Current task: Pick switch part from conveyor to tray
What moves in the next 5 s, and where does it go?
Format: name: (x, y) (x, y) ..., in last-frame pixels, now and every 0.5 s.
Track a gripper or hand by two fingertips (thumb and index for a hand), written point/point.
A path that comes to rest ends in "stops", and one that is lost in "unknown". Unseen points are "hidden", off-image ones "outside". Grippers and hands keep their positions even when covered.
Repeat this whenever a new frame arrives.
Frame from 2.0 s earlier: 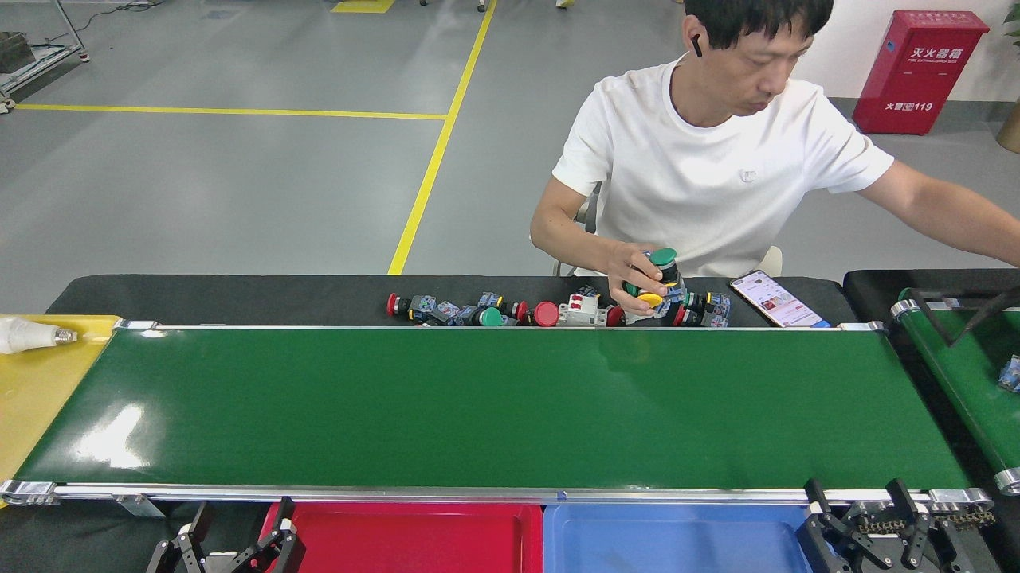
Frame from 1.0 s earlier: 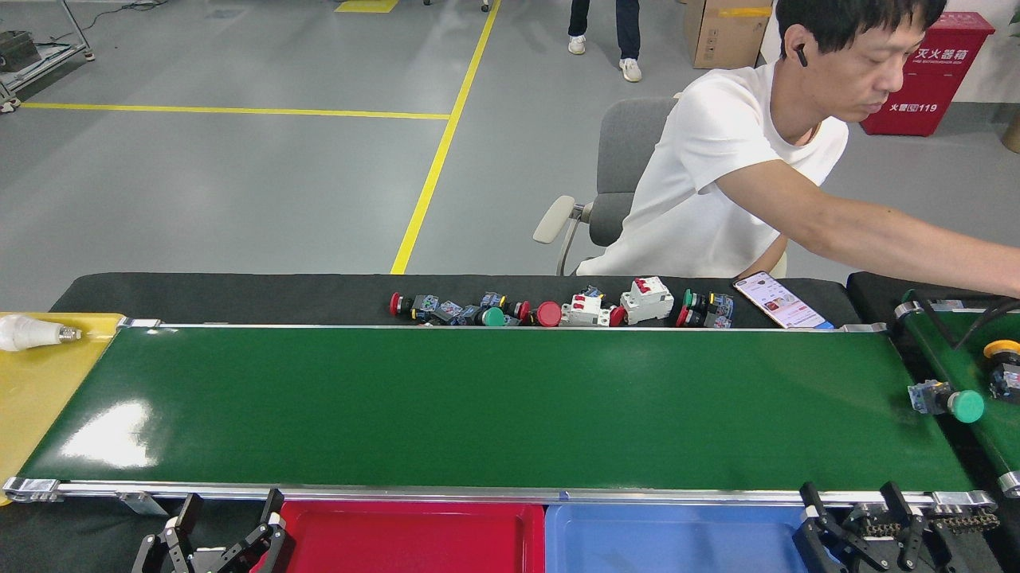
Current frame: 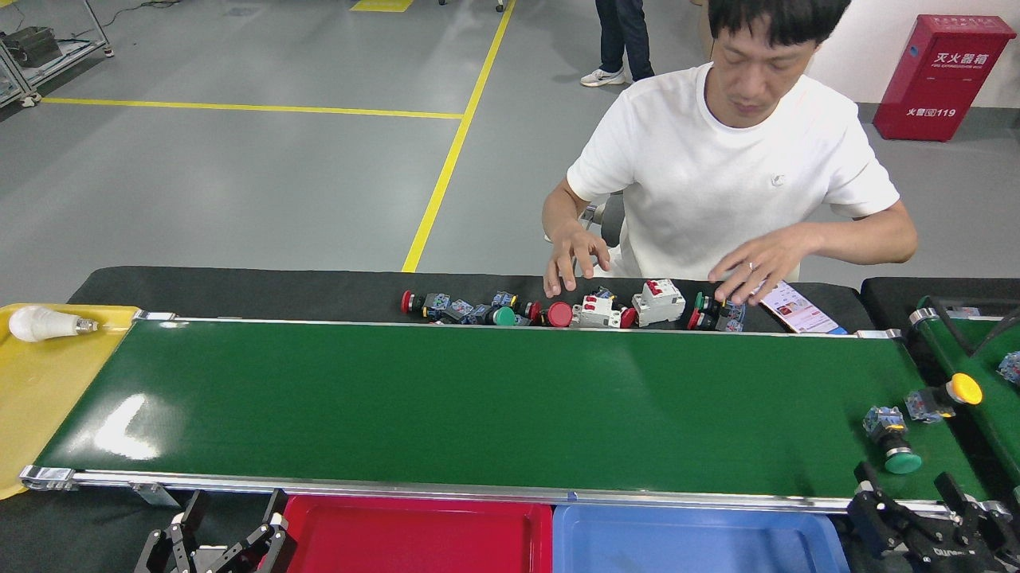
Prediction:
green push button switch: (891, 439) (854, 438) (815, 417) (621, 453) (491, 570) hidden hidden hidden hidden hidden hidden
yellow push button switch: (943, 398) (887, 393) (841, 387) (799, 385) (762, 385) (722, 384) (680, 380) (647, 382) (614, 382) (573, 380) (530, 379)
green push button switch: (1014, 369) (1000, 374) (923, 394) (861, 388) (821, 387) (783, 385) (741, 380) (709, 382) (685, 371) (652, 364) (619, 354)
orange-yellow push button switch: hidden hidden (999, 364) (925, 380) (867, 385) (831, 387) (787, 382) (756, 384) (730, 384) (692, 364) (662, 346)
green push button switch: hidden hidden hidden (975, 350) (953, 357) (843, 360) (800, 355) (771, 358) (741, 358) (699, 343) (658, 334)
green push button switch: (719, 304) (725, 290) hidden hidden (1016, 374) (1001, 374) (963, 374) (868, 399) (837, 401) (794, 397) (750, 392)
red push button switch: (716, 320) (732, 309) hidden hidden hidden (1017, 369) (991, 369) (959, 371) (904, 404) (858, 399) (814, 393)
white circuit breaker: (596, 312) (598, 312) (585, 307) (670, 245) (775, 255) hidden hidden (1010, 368) (991, 374) (952, 372) (900, 374)
red push button switch: (615, 309) (617, 309) (609, 304) (668, 223) (778, 236) hidden hidden hidden hidden (1004, 353) (971, 352)
red push button switch: (551, 317) (548, 314) (537, 314) (536, 314) (535, 314) (535, 314) (524, 314) (527, 314) (539, 309) (523, 301) (549, 263)
red push button switch: (515, 306) (515, 304) (505, 304) (503, 305) (504, 306) (502, 306) (491, 306) (500, 303) (558, 291) (508, 286) (549, 245)
green push button switch: (491, 317) (491, 317) (483, 315) (478, 316) (478, 317) (477, 317) (467, 317) (472, 317) (519, 293) (470, 308) (458, 309)
red push button switch: (454, 310) (456, 310) (446, 312) (441, 312) (443, 312) (440, 312) (430, 314) (438, 314) (500, 296) (475, 297) (472, 302)
red push button switch: (426, 304) (427, 304) (418, 304) (412, 305) (413, 306) (411, 306) (400, 309) (405, 309) (443, 306) (442, 310) (434, 312)
white circuit breaker: (658, 302) (660, 302) (650, 299) (644, 299) (645, 299) (642, 299) (631, 298) (636, 298) (641, 299) (633, 297) (622, 296)
hand on the left: (607, 266)/(590, 275) (616, 295)/(593, 300) (601, 291)/(577, 304) (667, 214)/(658, 247) (770, 221)/(788, 268) (686, 220)/(688, 241) (556, 234)/(541, 267) (522, 299)/(475, 314) (539, 291)/(515, 304) (499, 296)/(463, 315) (483, 294)/(448, 324)
hand on the right: (736, 267)/(711, 277) (730, 281)/(723, 312) outside (738, 194)/(709, 221) (796, 216)/(782, 238) (1009, 290)/(1016, 302) outside (738, 244)/(720, 253) (557, 283)/(541, 315) (540, 278)/(518, 298) (567, 244)/(549, 259)
robot's left gripper: (210, 494)/(282, 494) (215, 493)/(286, 496) (199, 498)/(272, 496) (190, 505)/(264, 501) (186, 507)/(260, 503) (186, 508)/(260, 505) (172, 521)/(248, 516) (177, 520)/(253, 516) (270, 448)/(338, 467) (434, 404)/(492, 438) (448, 396)/(501, 429)
robot's right gripper: (942, 479)/(867, 470) (896, 445)/(838, 437) (819, 415)/(809, 414) (667, 412)/(659, 416) (540, 504)/(498, 557) (644, 396)/(583, 413) (792, 450)/(719, 451) (748, 408)/(682, 409) (739, 392)/(676, 390) (694, 372)/(650, 372) (647, 355)/(624, 358)

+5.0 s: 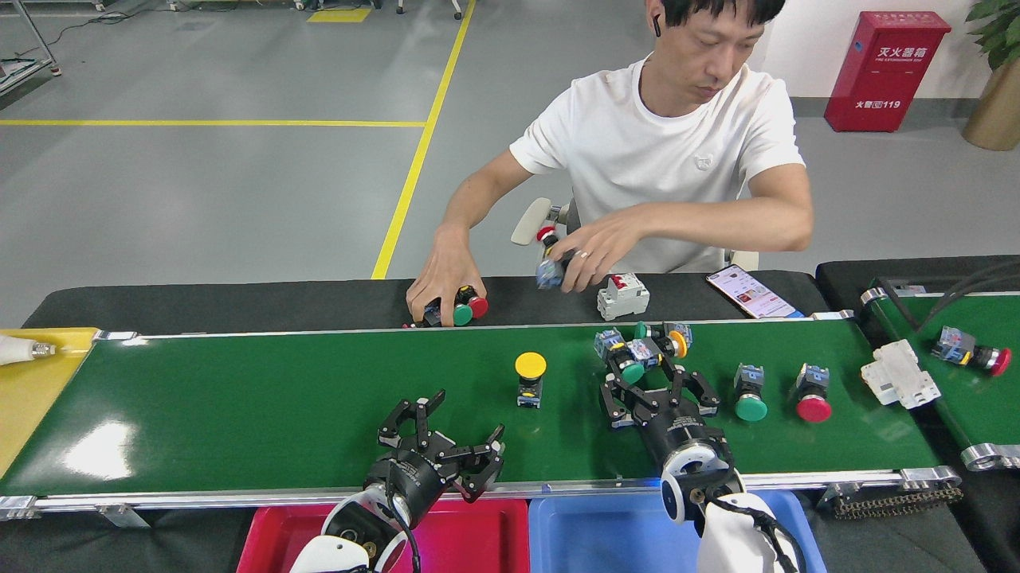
yellow push button switch: (529, 379) (485, 380) (474, 385) (415, 413) (312, 538) (354, 546) (357, 546) (355, 546) hidden hidden (339, 559)
green push button switch: (618, 353) (523, 511) hidden hidden hidden hidden hidden hidden hidden hidden hidden
orange-yellow push button switch: (661, 345) (551, 474) (467, 535) (465, 538) (474, 539) (482, 538) (486, 536) (485, 537) (474, 539) stops
green push button switch: (657, 334) (622, 336) (589, 337) (556, 340) (538, 342) (515, 342) (486, 342) (455, 341) (413, 344) (372, 345) (335, 348)
green push button switch: (749, 392) (705, 390) (669, 393) (634, 394) (610, 400) (583, 401) (551, 399) (517, 400) (472, 401) (430, 402) (408, 386)
red push button switch: (813, 393) (767, 390) (732, 391) (698, 394) (676, 399) (656, 392) (642, 383) (619, 389) (562, 438) hidden hidden
white circuit breaker: (899, 374) (859, 379) (826, 382) (792, 383) (773, 391) (748, 396) (723, 396) (696, 394) (655, 390) (612, 389) (573, 390)
red push button switch: (971, 352) (934, 352) (878, 386) (839, 390) (823, 399) (798, 405) (767, 407) (742, 405) (698, 400) (655, 398) (614, 398)
red push button switch: (550, 263) (970, 326) (968, 358) (927, 360) (865, 381) (839, 389) (808, 391) (774, 389) (729, 385) (686, 384) (646, 384)
red push button switch: (550, 244) (992, 319) (1004, 350) (983, 354) (971, 366) (938, 380) (857, 412) (823, 410) (775, 403) (731, 401) (691, 400)
green push button switch: (457, 309) (463, 231) hidden hidden hidden hidden (1014, 364) (995, 364) (964, 360) (847, 389) (795, 393)
red push button switch: (472, 302) (479, 227) (737, 218) (956, 274) hidden hidden hidden (1016, 354) (1008, 355) (952, 354) (857, 385)
red push button switch: hidden hidden hidden hidden hidden hidden hidden hidden hidden (988, 363) (953, 360)
red push button switch: (433, 312) (441, 247) (694, 236) (991, 231) hidden hidden hidden hidden (1017, 333) (995, 333) (960, 331)
white circuit breaker: (622, 296) (614, 296) (615, 296) (614, 295) (626, 296) (639, 298) (645, 299) (642, 299) (628, 298) (703, 263) hidden
hand on the left: (483, 294)/(448, 325) (486, 217)/(461, 240) (737, 188)/(729, 222) (1015, 234)/(1014, 279) outside outside (987, 264)/(991, 238) (736, 278)/(743, 300) (661, 286)/(648, 310) (713, 245)/(706, 270) (977, 301)/(986, 322)
hand on the right: (567, 244)/(550, 258) (951, 310)/(988, 331) (733, 173)/(725, 202) outside outside outside outside outside outside outside outside
robot's left gripper: (448, 395)/(501, 429) (460, 379)/(507, 407) (482, 389)/(486, 392) (411, 407)/(418, 411) (295, 523)/(355, 562) (287, 508)/(352, 535) (228, 497)/(298, 506) (318, 436)/(384, 461) (406, 406)/(464, 438) (411, 391)/(466, 419) (414, 383)/(417, 385)
robot's right gripper: (645, 354)/(623, 357) (553, 489)/(533, 513) (491, 530)/outside (673, 428)/(615, 450) (762, 441)/(693, 445) (702, 401)/(641, 401) (672, 382)/(615, 383) (619, 375)/(618, 375) (553, 438)/(551, 439) (499, 512)/(452, 570) (649, 409)/(586, 427)

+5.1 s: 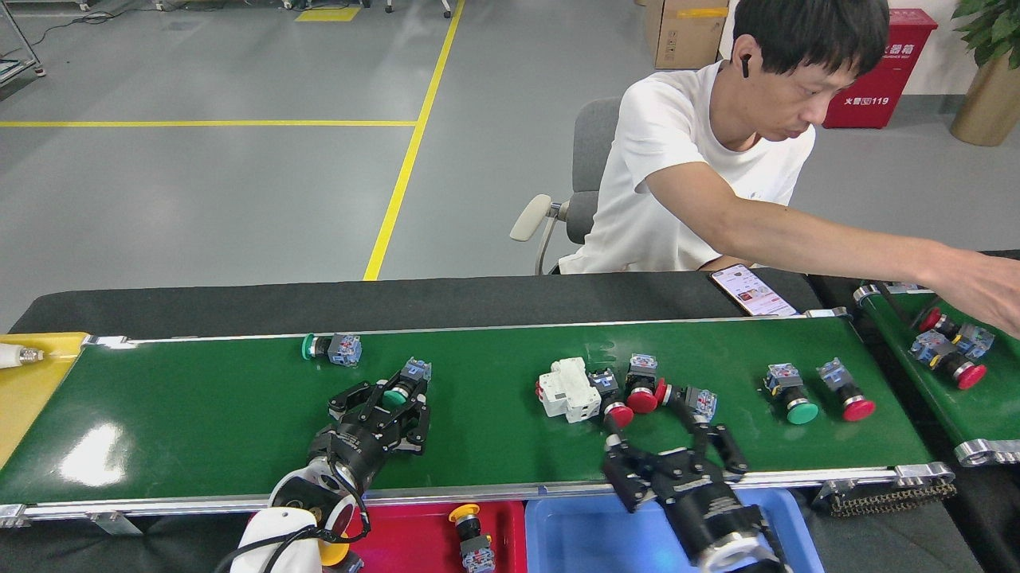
green push button switch: (331, 349) (302, 348) (279, 346) (250, 346) (218, 347) (187, 346) (149, 350) (118, 352) (84, 357) (47, 369) (45, 369)
green push button switch: (406, 384) (368, 451) (365, 519) (381, 543) stops
white circuit breaker: (569, 390) (536, 391) (508, 392) (476, 393) (442, 395) (405, 395) (365, 396) (345, 388) (327, 379) (288, 387) (248, 464)
red push button switch: (610, 398) (576, 400) (547, 402) (514, 403) (480, 404) (443, 406) (403, 408) (388, 400) (374, 387) (356, 387) (327, 387)
red push button switch: (642, 384) (610, 385) (582, 384) (547, 380) (514, 381) (480, 382) (441, 383) (420, 378) (403, 372) (383, 372) (356, 372)
red push button switch: (687, 399) (653, 404) (624, 403) (588, 399) (548, 414) (485, 555) (433, 559) (418, 559) stops
green push button switch: (790, 393) (760, 396) (734, 399) (702, 401) (667, 403) (631, 404) (591, 403) (555, 403) (518, 403) (481, 404) (451, 406)
red push button switch: (846, 388) (803, 398) (777, 402) (745, 405) (710, 406) (674, 407) (634, 406) (596, 405) (560, 405) (523, 408) (493, 409)
red push button switch: (948, 360) (899, 379) (866, 395) (836, 398) (802, 400) (767, 401) (725, 399) (688, 397) (652, 396) (600, 400) (448, 538)
red push button switch: (956, 331) (951, 344) (939, 362) (907, 381) (863, 390) (829, 393) (789, 391) (751, 389) (716, 389) (679, 391) (652, 395)
white circuit breaker: hidden (1008, 341) (995, 349) (975, 354) (954, 357) (929, 362) (867, 365) (822, 365) (785, 365) (750, 367) (726, 373)
hand on the left: (1007, 309)/(1018, 329) (828, 270)/(856, 291) (751, 282)/(783, 311) (754, 284)/(784, 315) (753, 285)/(782, 317) (754, 285)/(784, 318) (747, 282)/(776, 312) (742, 278)/(767, 310) (739, 279)/(768, 304) (741, 279)/(770, 306) (752, 282)/(781, 309)
robot's left gripper: (414, 382)/(416, 384) (364, 459)/(369, 462) (330, 487)/(387, 534) (256, 467)/(324, 493) (122, 516)/(200, 513) (174, 485)/(247, 490) (292, 413)/(354, 432) (320, 393)/(379, 411) (331, 383)/(342, 386) (286, 390)/(293, 391) (242, 475)/(249, 477)
robot's right gripper: (676, 406)/(612, 420) (750, 435)/(681, 441) (652, 401)/(589, 409) (593, 395)/(588, 396) (556, 411)/(551, 413) (488, 506)/(439, 563) (663, 405)/(601, 418) (751, 426)/(683, 430) (651, 393)/(621, 396) (616, 380)/(609, 381) (479, 502)/(423, 553)

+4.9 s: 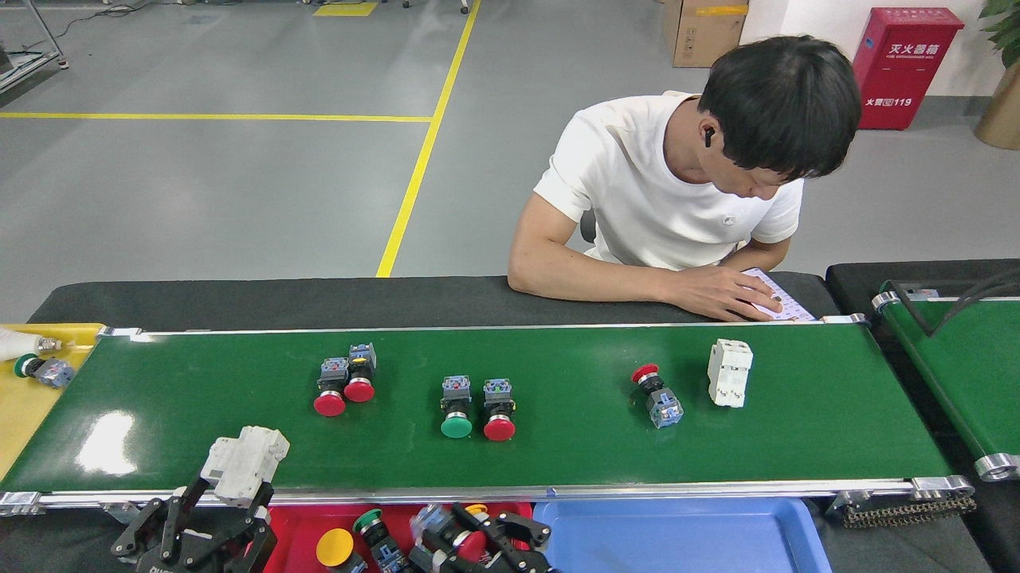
green push button switch: (45, 369) (48, 368) (32, 379) (29, 380) (32, 379) (41, 373) (45, 370) (38, 373) (27, 379) (25, 380) (36, 372)
white circuit breaker: (245, 463) (265, 466) (514, 510) (657, 570) hidden hidden hidden hidden hidden hidden hidden
red push button switch: (331, 387) (301, 387) (254, 391) (218, 395) (189, 395) (168, 390) (133, 389) (97, 392) (52, 402) (12, 424) (3, 415)
red push button switch: (360, 372) (331, 372) (285, 377) (250, 380) (223, 380) (199, 376) (167, 375) (132, 379) (88, 384) (51, 390) (23, 418)
green push button switch: (456, 406) (424, 406) (379, 411) (341, 412) (310, 412) (286, 409) (249, 410) (216, 408) (189, 399) (192, 387) (218, 413)
red push button switch: (497, 409) (465, 409) (420, 412) (384, 414) (353, 414) (327, 412) (291, 411) (266, 404) (245, 388) (230, 375) (217, 374)
red push button switch: (449, 533) (437, 568) hidden (429, 571) stops
red push button switch: (657, 395) (625, 396) (580, 396) (543, 398) (513, 398) (486, 398) (448, 398) (413, 400) (370, 403) (333, 406) (304, 404)
white circuit breaker: (730, 372) (698, 374) (651, 371) (617, 371) (586, 374) (560, 369) (529, 363) (572, 392) (702, 494) (770, 562) (781, 566)
robot's left gripper: (242, 467)/(249, 469) (259, 477)/(266, 479) (494, 502)/(503, 519) (623, 562)/outside (336, 433)/(394, 473) (158, 513)/(233, 519) (201, 446)/(268, 447) (194, 430)/(260, 431) (190, 398)/(223, 396) (203, 396)/(204, 396) (220, 439)/(223, 439)
robot's right gripper: (504, 491)/(448, 539) (546, 439)/(487, 474) (819, 403)/(749, 404) (829, 406)/(760, 405) (752, 385)/(687, 394) (595, 357)/(535, 371) (526, 366)/(520, 367) (579, 370)/(570, 374) (738, 486)/(715, 507) (779, 473)/(731, 504) (779, 405)/(716, 409)

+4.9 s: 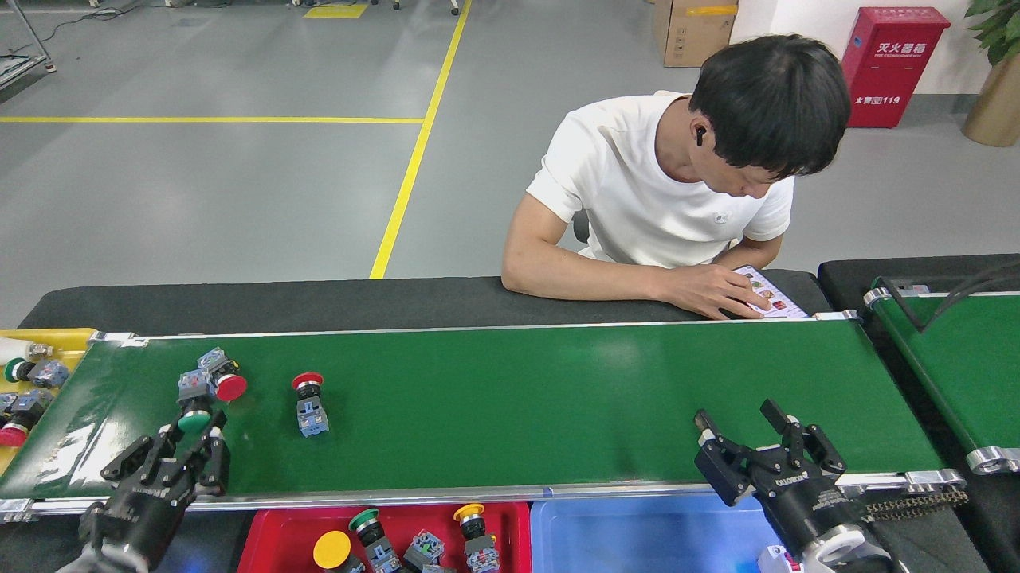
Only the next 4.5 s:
yellow push button switch: (339, 559) (341, 558) (337, 561) (331, 565) (302, 570) (282, 571) (293, 570) (304, 569) stops
orange-yellow push button switch: (477, 540) (478, 540) (487, 540) (485, 541) (460, 545) (441, 549) (452, 546) (465, 543) stops
green push button switch: (35, 372) (39, 370) (34, 374) (27, 380) hidden hidden hidden (3, 398) stops
green push button switch: (375, 541) (375, 541) (372, 542) (366, 544) (339, 556) (319, 564) (331, 560) (344, 556) stops
red push button switch: (419, 559) (420, 559) (408, 559) (401, 562) (377, 567) (360, 570) (370, 568) (383, 566) hidden hidden
green push button switch: (194, 399) (365, 494) (441, 545) (437, 547) (415, 554) (398, 559) (408, 556) (419, 552) stops
red push button switch: (222, 374) (191, 374) (153, 377) (109, 383) (25, 418) hidden hidden hidden hidden hidden
red push button switch: (309, 404) (274, 405) (234, 409) (189, 415) (110, 445) (34, 469) (111, 484) (284, 518) (372, 542) (379, 551)
white circuit breaker: (781, 567) (781, 565) (777, 566) (773, 565) (754, 553) (736, 544) (747, 550) (757, 557) stops
hand on the left: (741, 279)/(770, 307) (745, 281)/(773, 311) (741, 280)/(771, 310) (733, 279)/(762, 309) (699, 271)/(723, 299) (671, 265)/(693, 291) (685, 264)/(706, 292) (704, 266)/(724, 295) stops
robot's left gripper: (210, 423)/(212, 423) (406, 528)/(418, 544) (349, 508)/(400, 562) (123, 538)/(201, 543) (66, 486)/(142, 472) (36, 469)/(39, 468) (57, 466)/(62, 466) (324, 518)/(334, 526) (339, 519)/(388, 571) (141, 529)/(215, 541)
robot's right gripper: (769, 406)/(707, 413) (804, 430)/(734, 437) (821, 446)/(748, 448) (841, 454)/(764, 446) (842, 454)/(764, 446) (846, 459)/(768, 447) (849, 461)/(772, 447) (831, 453)/(755, 447) (784, 437)/(713, 445) (781, 442)/(709, 448)

